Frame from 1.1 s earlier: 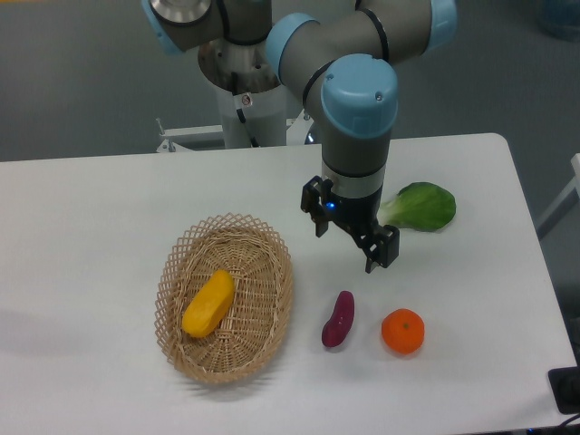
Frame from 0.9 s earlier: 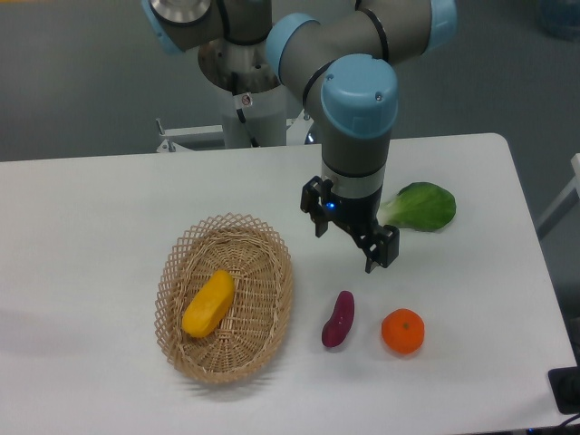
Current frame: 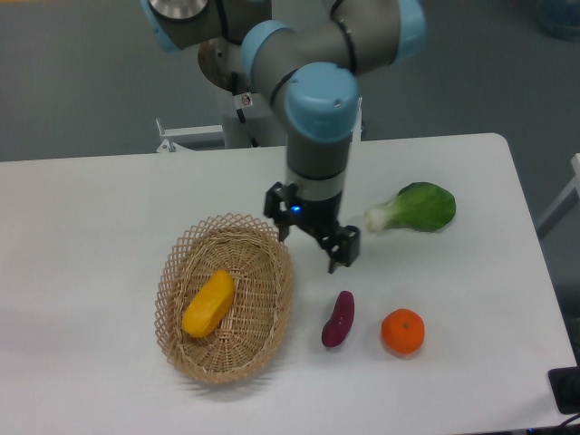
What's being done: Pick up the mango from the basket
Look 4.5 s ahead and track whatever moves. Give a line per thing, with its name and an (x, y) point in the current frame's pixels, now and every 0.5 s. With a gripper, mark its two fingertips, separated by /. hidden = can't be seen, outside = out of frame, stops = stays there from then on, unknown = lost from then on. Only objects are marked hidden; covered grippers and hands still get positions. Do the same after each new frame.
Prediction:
yellow mango: (208, 304) (208, 304) (208, 304) (208, 304) (207, 304) (233, 303) (259, 302) (299, 291) (375, 252) (404, 233)
gripper: (334, 267)/(287, 238) (269, 287)/(223, 264) (236, 297)/(196, 272) (230, 308)/(193, 283) (223, 309)/(193, 288) (215, 307)/(201, 298) (236, 315)/(221, 305) (312, 295)/(296, 284) (395, 252)/(379, 239) (421, 237)/(405, 223)

